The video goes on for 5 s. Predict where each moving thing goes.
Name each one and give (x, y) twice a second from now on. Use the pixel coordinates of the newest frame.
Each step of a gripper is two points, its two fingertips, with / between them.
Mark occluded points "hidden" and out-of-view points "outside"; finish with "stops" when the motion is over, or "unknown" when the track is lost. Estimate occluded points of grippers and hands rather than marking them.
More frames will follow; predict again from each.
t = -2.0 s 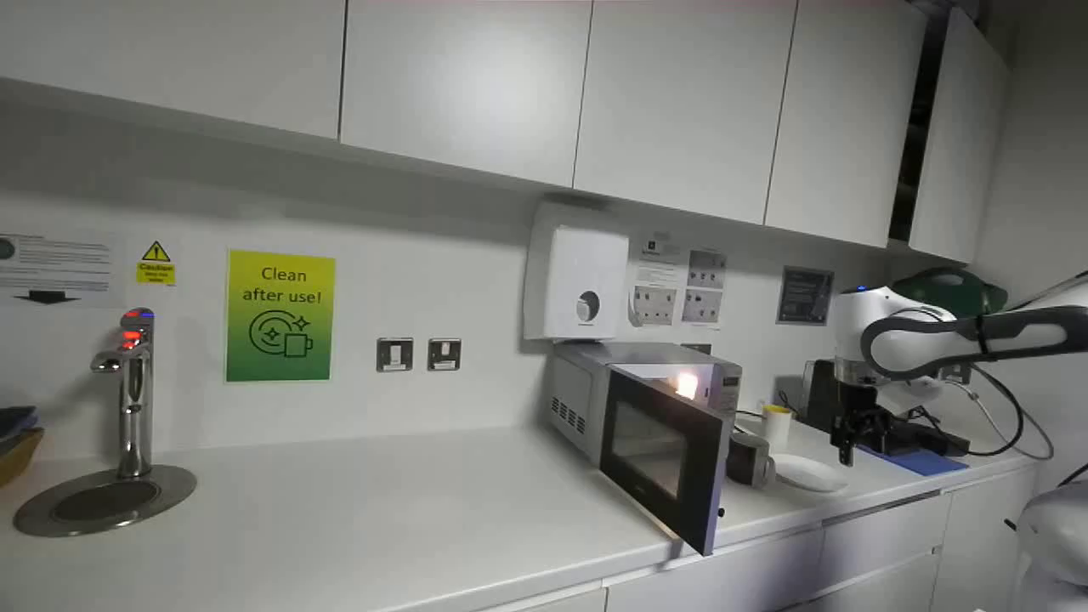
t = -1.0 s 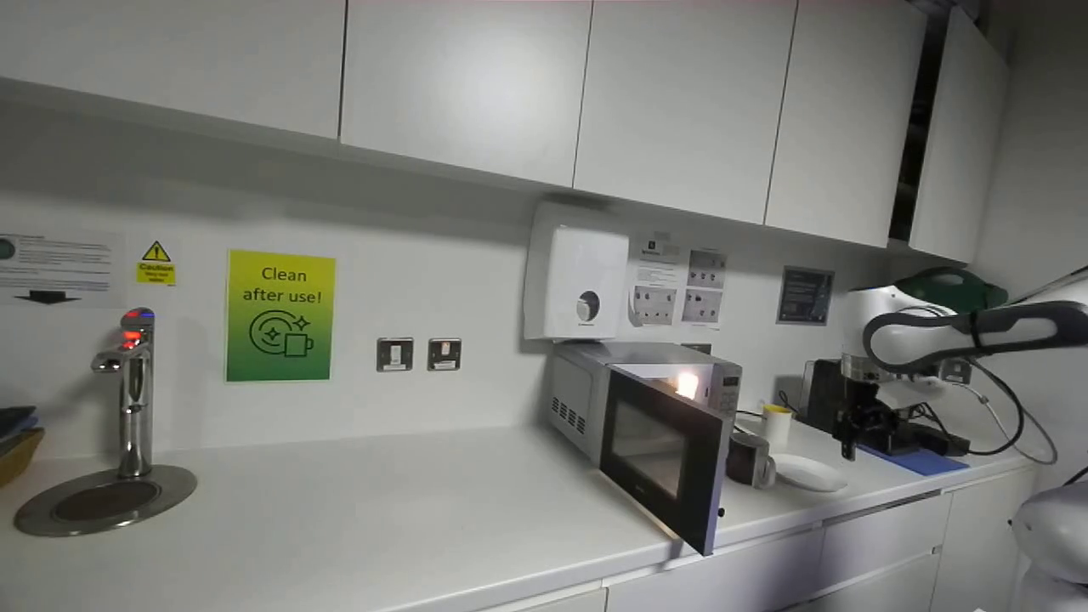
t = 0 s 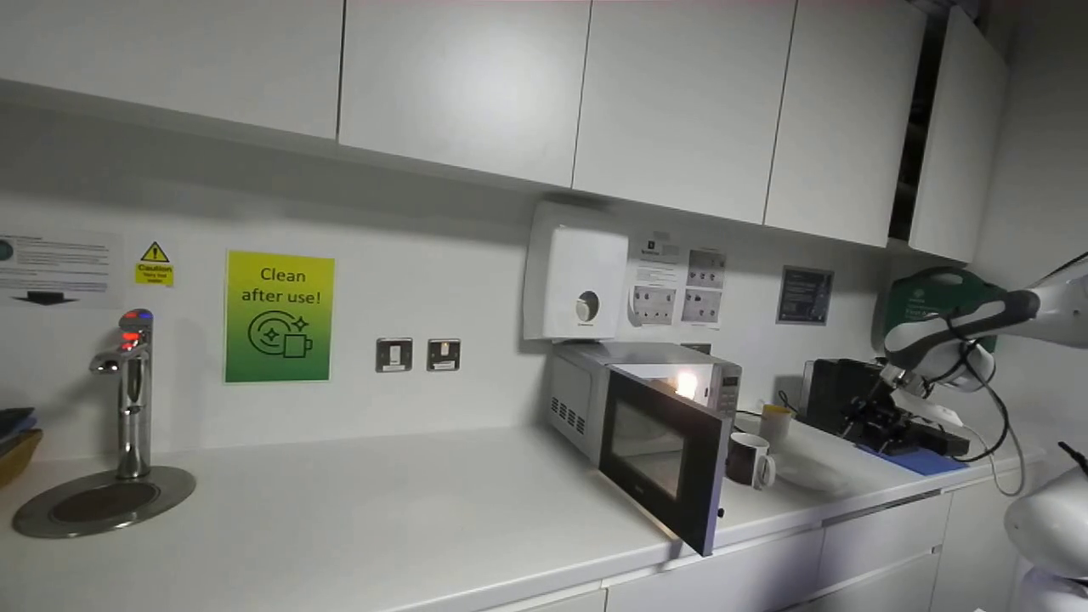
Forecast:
gripper: (875, 449)/(842, 436) (857, 455)/(827, 440) (857, 455)/(827, 439) (857, 457)/(827, 439) (855, 464)/(826, 445) (858, 470)/(829, 450) (862, 476)/(836, 454) (865, 480)/(840, 458) (856, 482)/(832, 459) (851, 483)/(828, 460) (843, 482)/(820, 458)

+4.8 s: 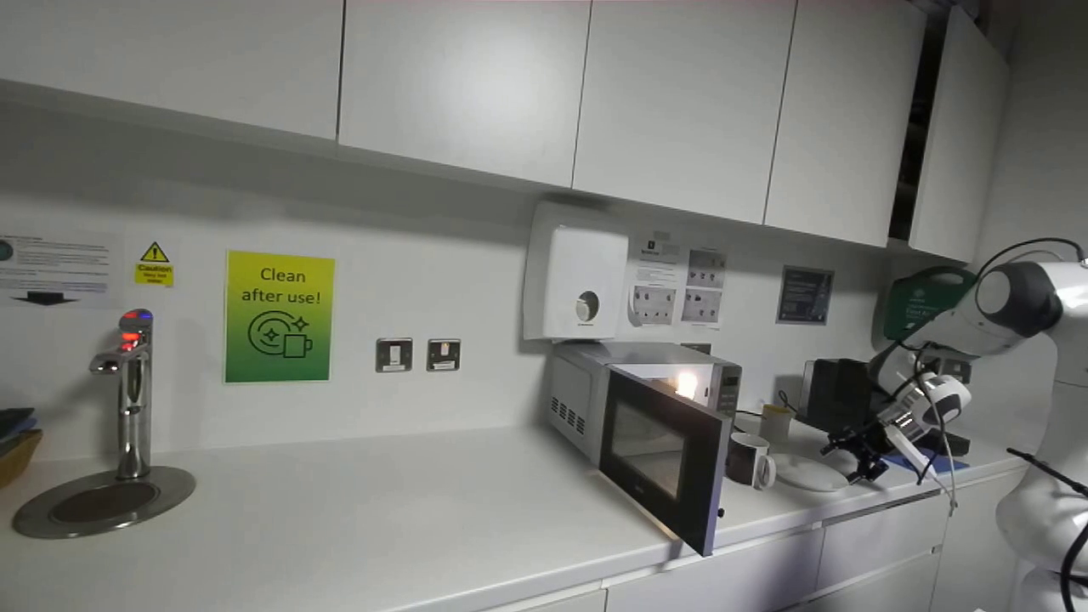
white plate: (808, 473) (807, 472) (800, 471) (794, 468) (794, 461) (799, 448) (799, 435) (797, 419) (777, 401) (751, 404) (732, 414)
gripper: (846, 482)/(823, 459) (838, 481)/(817, 459) (830, 480)/(819, 470) (824, 475)/(822, 474) (824, 463)/(823, 462) (828, 452)/(827, 450) (832, 438)/(832, 437) (830, 423)/(829, 422) (809, 404)/(808, 403) (784, 402)/(783, 401) (767, 416)/(766, 414)

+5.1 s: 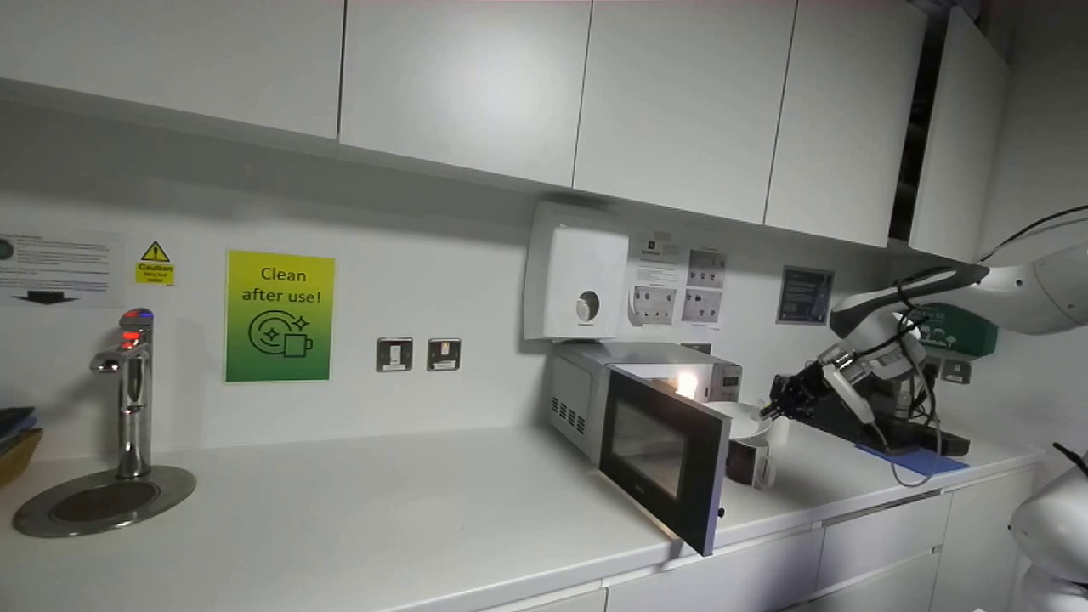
white plate: (728, 418) (710, 421) (705, 419) (700, 415) (697, 413) (697, 413) (690, 415) (684, 416) hidden hidden hidden
gripper: (764, 420)/(763, 419) (746, 427)/(745, 426) (732, 419)/(731, 418) (728, 414)/(727, 413) (726, 417)/(725, 416) (726, 419)/(725, 418) (723, 426)/(722, 425) (712, 431)/(711, 429) (696, 431)/(695, 429) (688, 426)/(687, 425) (677, 424)/(676, 423)

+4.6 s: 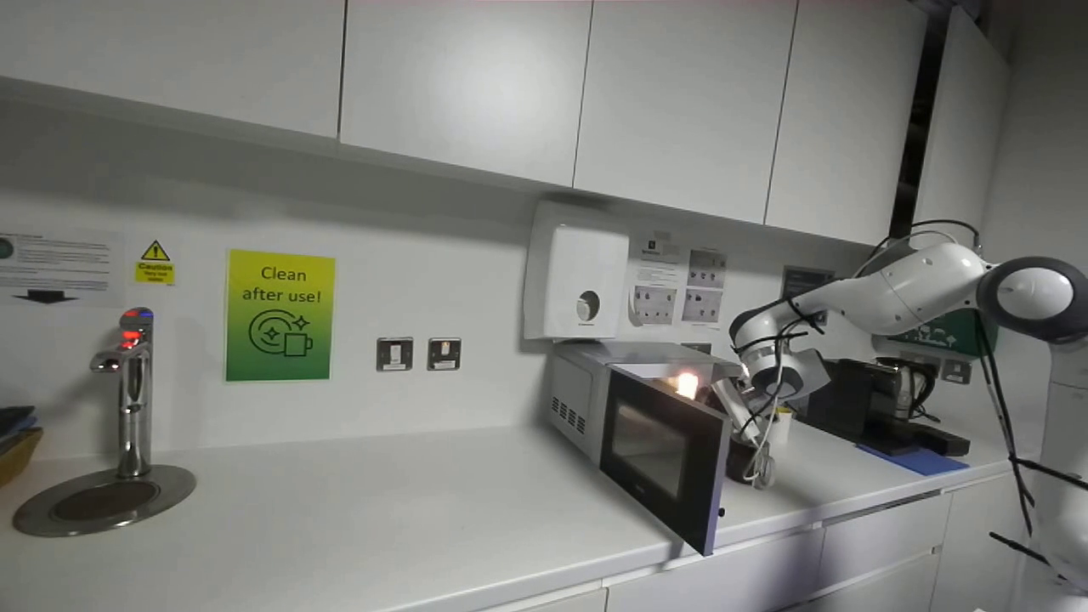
gripper: (686, 425)/(685, 424) (675, 424)/(674, 423) (662, 426)/(661, 425) (656, 424)/(656, 423) (656, 425)/(655, 423) (651, 428)/(650, 426) stops

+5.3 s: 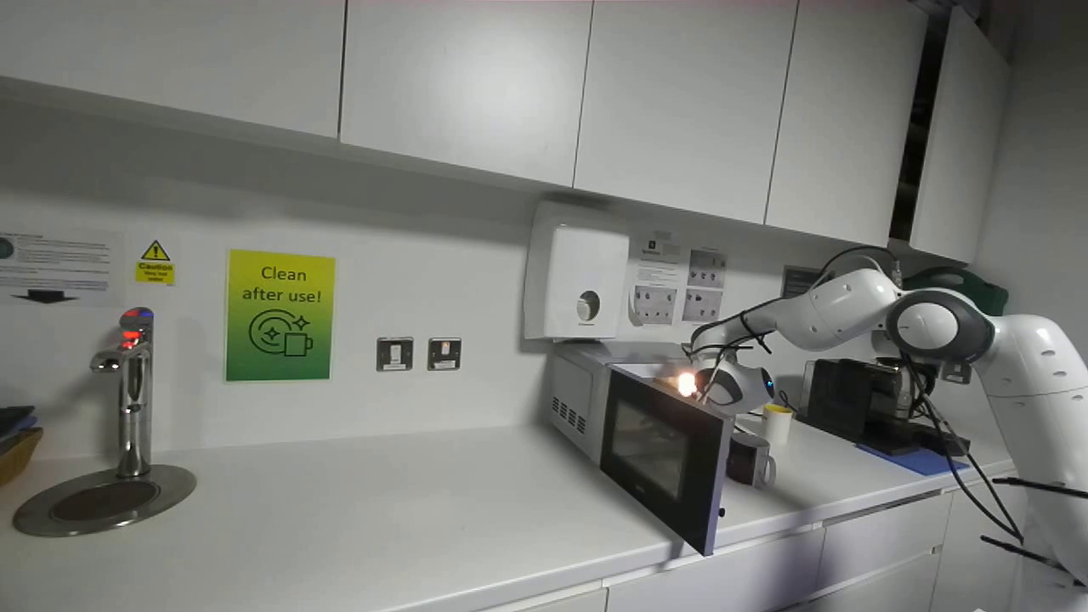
gripper: (646, 432)/(644, 426) (649, 432)/(639, 409) (647, 432)/(634, 401) (644, 431)/(631, 400) (649, 432)/(635, 401) (662, 434)/(646, 403) (682, 450)/(663, 418) (703, 457)/(679, 428) (720, 454)/(693, 428) (730, 449)/(703, 428) (734, 432)/(708, 415)

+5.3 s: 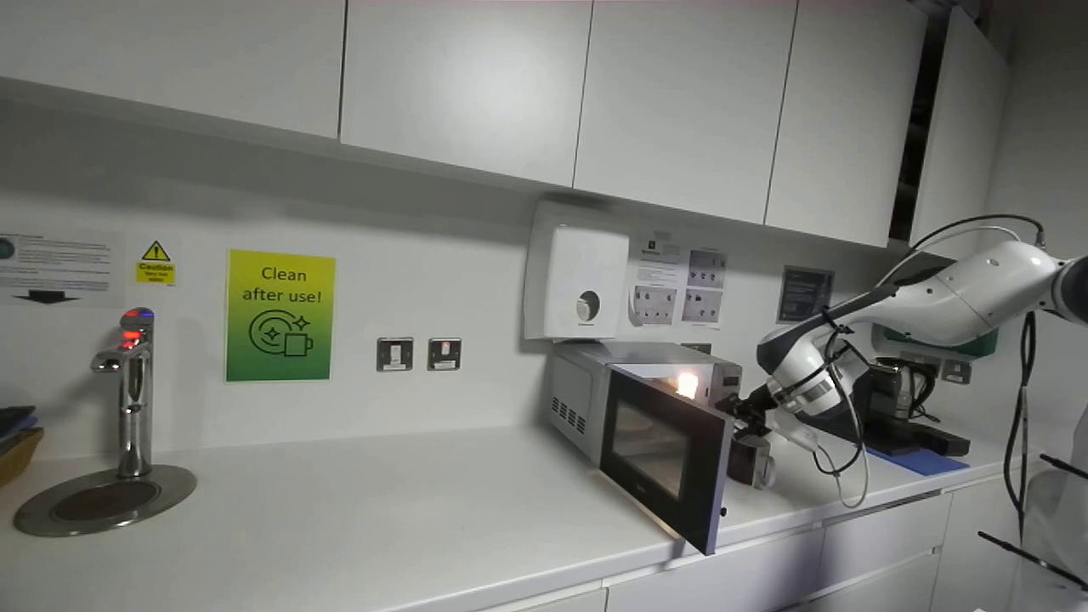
gripper: (736, 437)/(710, 423) (735, 422)/(711, 413) (740, 394)/(717, 384) (748, 394)/(724, 385) (756, 399)/(730, 393) (776, 413)/(750, 407) (804, 418)/(776, 415) (817, 428)/(789, 426) (815, 429)/(787, 427) (802, 436)/(775, 434) (794, 448)/(767, 447)

